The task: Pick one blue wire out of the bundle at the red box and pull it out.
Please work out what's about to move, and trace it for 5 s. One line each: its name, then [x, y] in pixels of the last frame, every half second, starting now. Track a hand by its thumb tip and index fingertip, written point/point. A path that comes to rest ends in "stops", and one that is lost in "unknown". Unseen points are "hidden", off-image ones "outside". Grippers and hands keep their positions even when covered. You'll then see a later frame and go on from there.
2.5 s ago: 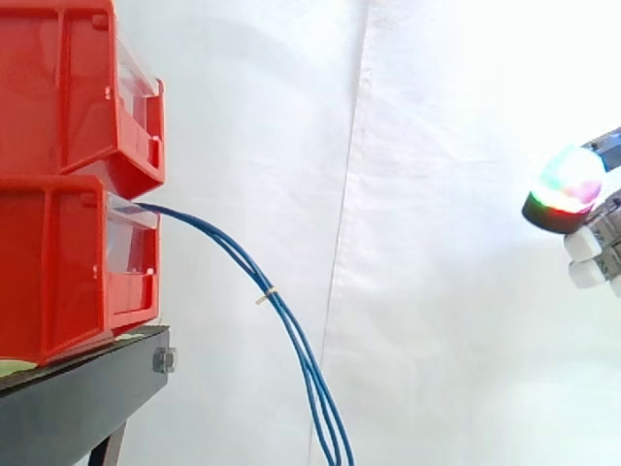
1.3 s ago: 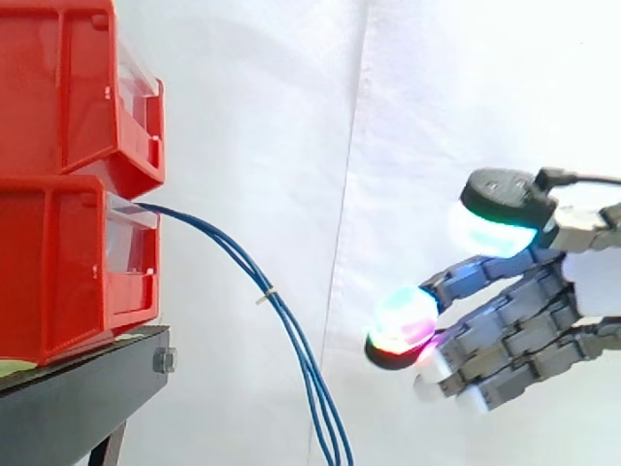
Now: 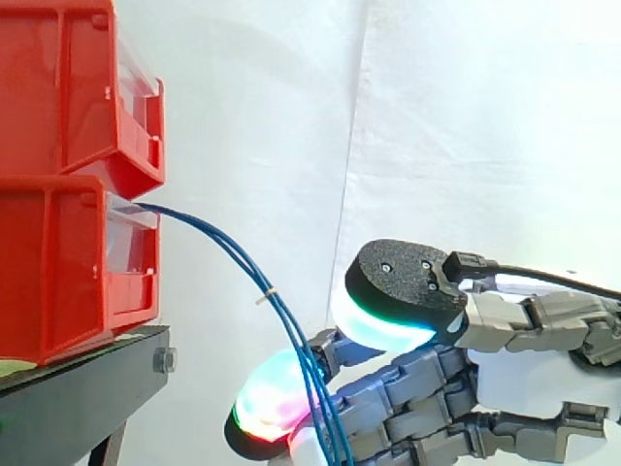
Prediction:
blue wire with tan tie: [278, 298] [277, 298] [277, 298] [278, 297] [286, 295] [294, 292] [298, 291] [300, 291] [303, 291] [305, 289] [343, 270]
blue wire: [273, 301] [272, 301] [272, 301] [273, 300] [282, 298] [290, 295] [293, 294] [295, 294] [297, 293] [300, 290] [340, 272]
blue wire: [275, 300] [274, 300] [274, 300] [275, 299] [284, 297] [292, 294] [296, 293] [298, 293] [301, 292] [303, 290] [342, 271]
five-fingered robot hand: [342, 303]/[246, 416] [325, 283]/[231, 392] [309, 263]/[216, 369] [294, 247]/[203, 346] [283, 242]/[198, 326] [272, 237]/[193, 305] [282, 249]/[206, 313] [297, 265]/[224, 327] [311, 281]/[242, 342] [314, 282]/[244, 332] [360, 272]/[276, 309]

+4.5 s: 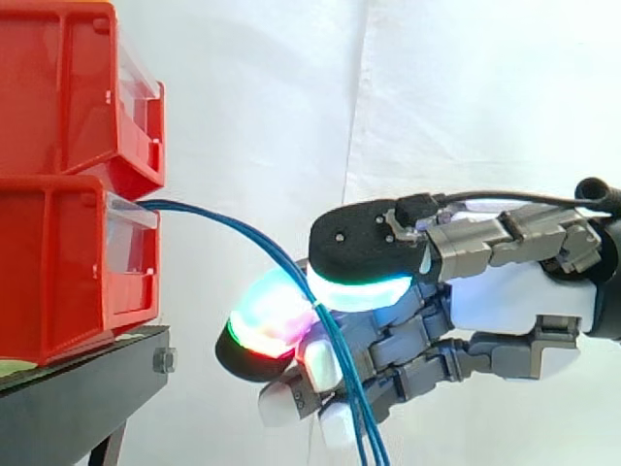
blue wire with tan tie: [305, 289] [343, 270] [367, 249] [380, 238] [387, 235] [390, 233] [389, 228] [387, 227] [381, 234] [370, 243] [369, 244]
blue wire: [300, 290] [340, 272] [365, 250] [378, 239] [384, 235] [386, 234] [378, 235] [369, 238] [352, 241] [335, 249] [309, 262]
blue wire: [303, 290] [342, 271] [366, 249] [379, 239] [386, 235] [389, 233] [387, 230] [384, 228] [377, 234] [367, 243] [366, 245]
five-fingered robot hand: [314, 282]/[244, 332] [360, 272]/[276, 309] [366, 229]/[301, 277] [367, 202]/[314, 263] [363, 186]/[321, 261] [367, 195]/[327, 260] [385, 210]/[328, 261] [385, 218]/[328, 262] [374, 195]/[322, 270] [364, 204]/[314, 279] [364, 222]/[314, 281]

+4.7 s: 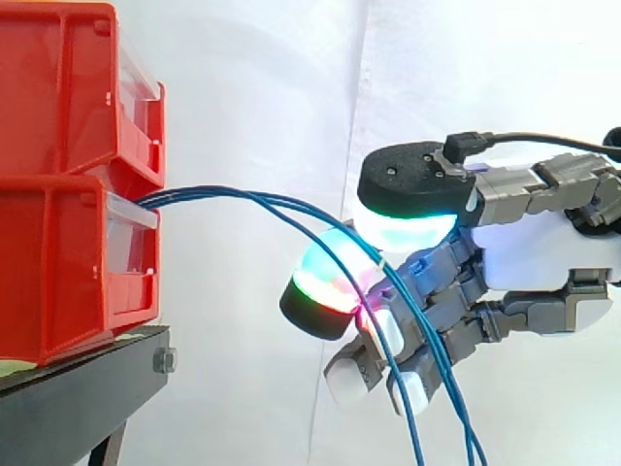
blue wire with tan tie: [366, 246] [371, 242] [376, 239] [379, 236] stops
blue wire: [330, 252] [295, 268] [261, 284] [233, 296] [235, 298] stops
blue wire: [363, 247] [368, 243] [373, 240] [377, 237] stops
five-fingered robot hand: [360, 221]/[310, 282] [366, 223]/[316, 279] [372, 225]/[321, 276] [378, 225]/[325, 274] [380, 221]/[325, 274] [382, 217]/[324, 274] [378, 212]/[324, 273] [366, 213]/[325, 272] [377, 209]/[324, 271] [373, 193]/[324, 269] [366, 208]/[324, 268]

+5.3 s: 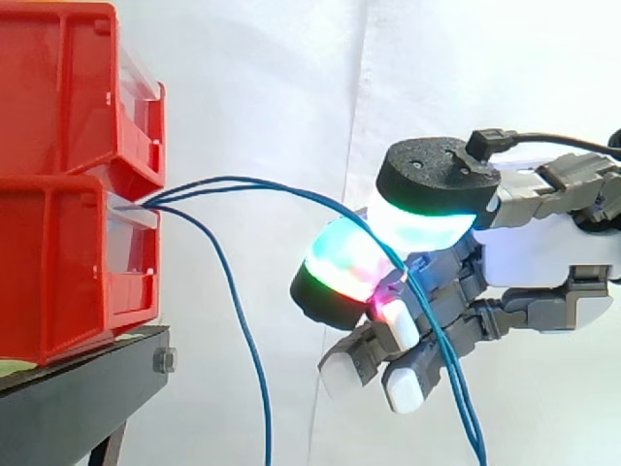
blue wire with tan tie: [372, 233] [378, 233] [384, 231] [391, 226] [377, 217] [387, 223] [393, 224] [398, 220] [399, 224] [404, 223] [406, 226]
blue wire: [371, 234] [376, 234] [381, 231] [386, 227] [377, 220] [384, 223] [390, 226] [396, 222] [396, 224] [396, 222] [402, 226]
five-fingered robot hand: [375, 217]/[322, 269] [371, 207]/[321, 266] [373, 201]/[325, 261] [369, 184]/[326, 253] [387, 208]/[323, 248] [370, 185]/[322, 248] [378, 172]/[323, 248] [366, 164]/[333, 244] [380, 177]/[339, 247] [384, 156]/[345, 250] [398, 194]/[363, 263]

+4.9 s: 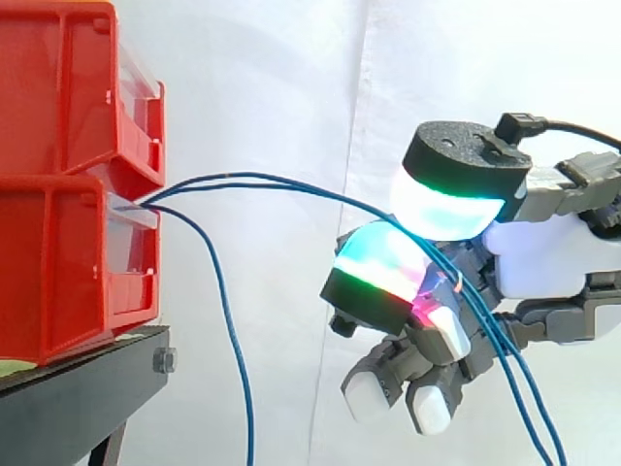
blue wire with tan tie: [404, 228] [415, 219] [425, 210] [427, 207] [419, 209] [407, 210] [407, 209] [411, 209] [410, 207] [412, 206] [420, 207]
blue wire: [400, 228] [412, 220] [423, 211] [425, 209] [416, 211] [405, 212] [355, 244] [296, 284] [275, 301] [281, 303] [275, 302]
five-fingered robot hand: [399, 197]/[362, 265] [397, 182]/[368, 253] [396, 166]/[373, 241] [395, 164]/[372, 236] [398, 173]/[365, 237] [405, 184]/[356, 240] [405, 183]/[357, 240] [403, 178]/[360, 238] [402, 175]/[361, 238] [400, 167]/[361, 237] [400, 169]/[364, 234]

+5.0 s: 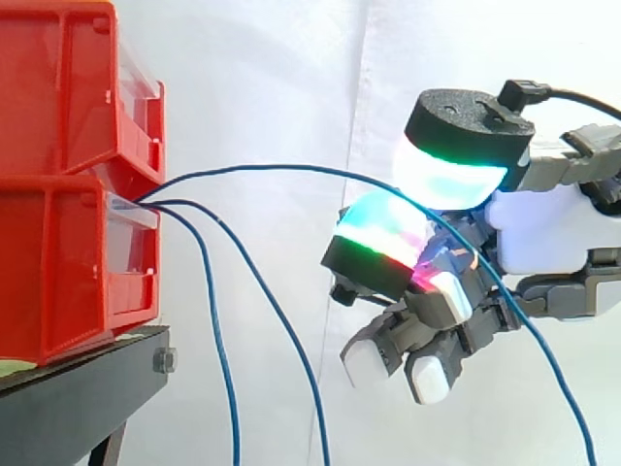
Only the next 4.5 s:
blue wire with tan tie: [420, 207] [424, 204] [397, 174] [386, 144] [384, 137] stops
five-fingered robot hand: [400, 169]/[364, 234] [406, 169]/[373, 231] [478, 166]/[448, 229] [503, 133]/[478, 196] [504, 124]/[480, 186] stops

